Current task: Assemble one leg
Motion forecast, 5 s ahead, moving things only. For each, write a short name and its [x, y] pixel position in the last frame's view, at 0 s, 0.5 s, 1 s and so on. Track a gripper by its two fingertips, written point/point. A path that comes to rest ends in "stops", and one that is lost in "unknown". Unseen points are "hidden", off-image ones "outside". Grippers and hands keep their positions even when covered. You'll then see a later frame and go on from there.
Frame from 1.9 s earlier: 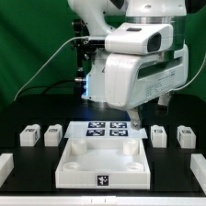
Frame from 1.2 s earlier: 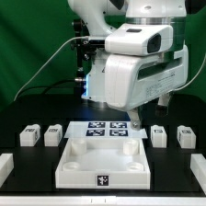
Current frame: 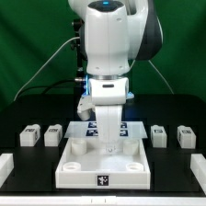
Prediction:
white square tabletop: [103, 163] [102, 163] [101, 163] [105, 164] [124, 171] [140, 174] [155, 177] stops
gripper: [110, 152]/[110, 138] [108, 152]/[108, 142] [108, 148]/[108, 146] [108, 148]/[108, 146] [131, 155]/[131, 154] [152, 162]/[152, 161] [153, 163]/[152, 161] [154, 169]/[150, 156] [154, 170]/[149, 155] [154, 166]/[152, 151] [169, 136]/[182, 125]

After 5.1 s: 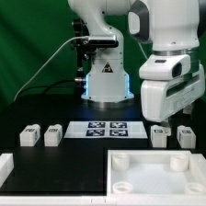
white table leg with tags: [186, 137] [186, 137] [186, 137] [186, 137] [186, 137] [186, 137] [189, 137] [189, 137] [181, 112] [177, 104] [173, 101]
gripper: [170, 134]/[185, 124] [172, 128]/[201, 122] [179, 126]/outside [173, 126]/[201, 123] [174, 130]/[202, 128] [176, 136]/[203, 134] [183, 135]/[195, 134] [183, 135]/[195, 134] [175, 115]/[188, 112] [169, 99]/[183, 96] [164, 104]/[181, 100]

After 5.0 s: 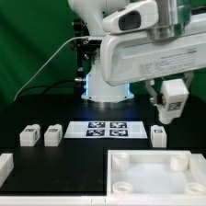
white table leg with tags: [173, 101] [177, 115] [184, 130] [193, 148] [198, 161] [197, 166] stops
gripper: [164, 104]/[181, 100] [154, 107]/[172, 106] [173, 134]/[192, 132] [184, 154]/[201, 151] [187, 164]/[204, 161] [187, 169]/[204, 166] [180, 171]/outside [175, 172]/outside [175, 162]/outside [179, 157]/outside [179, 165]/outside

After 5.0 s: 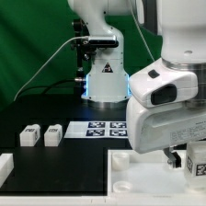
gripper: [179, 165]/outside [187, 164]/outside [188, 162]/outside [190, 160]/outside [204, 158]/outside [189, 156]/outside [178, 162]/outside [184, 163]/outside [193, 160]/outside [204, 161]/outside [185, 162]/outside

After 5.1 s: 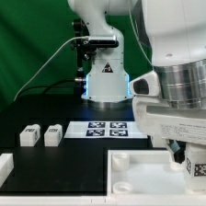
gripper: [183, 163]/outside [174, 167]/outside [187, 166]/outside [188, 163]/[197, 171] [187, 161]/[197, 174] [177, 160]/outside [174, 167]/outside [184, 165]/[202, 169] [191, 164]/[195, 174] [190, 160]/outside [181, 164]/outside

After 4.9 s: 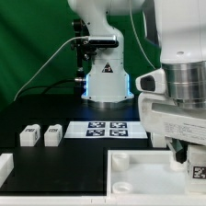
white square tabletop: [155, 177] [155, 177] [156, 177] [156, 177] [155, 177] [155, 177] [155, 177] [155, 177] [156, 176] [156, 173] [155, 170]
gripper: [184, 163]/outside [176, 168]/outside [190, 167]/outside [194, 166]/[199, 174] [201, 166]/[195, 174] [200, 162]/[199, 179] [190, 161]/outside [184, 163]/outside [192, 164]/outside [200, 163]/[199, 172] [199, 162]/[196, 171]

